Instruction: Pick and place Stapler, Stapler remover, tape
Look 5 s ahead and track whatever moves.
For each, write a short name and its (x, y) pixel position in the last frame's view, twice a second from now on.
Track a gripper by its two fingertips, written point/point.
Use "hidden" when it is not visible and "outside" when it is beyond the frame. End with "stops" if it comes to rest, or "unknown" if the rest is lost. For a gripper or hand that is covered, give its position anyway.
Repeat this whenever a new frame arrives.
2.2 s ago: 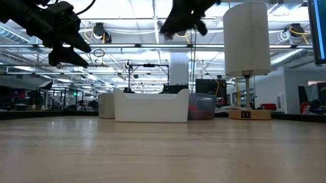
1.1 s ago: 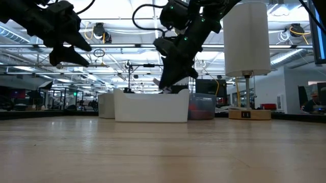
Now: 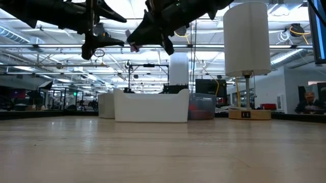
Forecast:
pink staple remover: (132, 41) (135, 44) (138, 46) (138, 46) (139, 46) (142, 35) (134, 47) (138, 67) (143, 91) hidden hidden
robot's left gripper: (125, 40)/(128, 20) (135, 45)/(141, 25) (140, 44)/(142, 38) (140, 42)/(141, 40) (140, 43)/(141, 41) (141, 33)/(142, 31) (134, 41)/(136, 39) (138, 55)/(139, 54) (149, 83)/(151, 82) (141, 101)/(143, 100) (142, 104)/(145, 103)
robot's right gripper: (129, 44)/(130, 46) (132, 48)/(133, 50) (134, 51)/(135, 52) (132, 48)/(134, 52) (132, 48)/(139, 59) (155, 77)/(162, 83) (163, 76)/(170, 82) (155, 18)/(159, 29) outside outside outside

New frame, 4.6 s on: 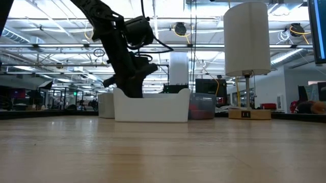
robot's left gripper: (141, 103)/(143, 103) (142, 104)/(146, 103) (147, 78)/(156, 71) (110, 18)/(113, 6) (84, 8)/outside (76, 36)/(75, 24) (75, 50)/(72, 37) (78, 51)/(71, 37) stops
robot's right gripper: outside outside outside outside outside (272, 15)/(263, 28) (279, 27)/(270, 39) (280, 43)/(271, 55) (281, 60)/(271, 69) stops

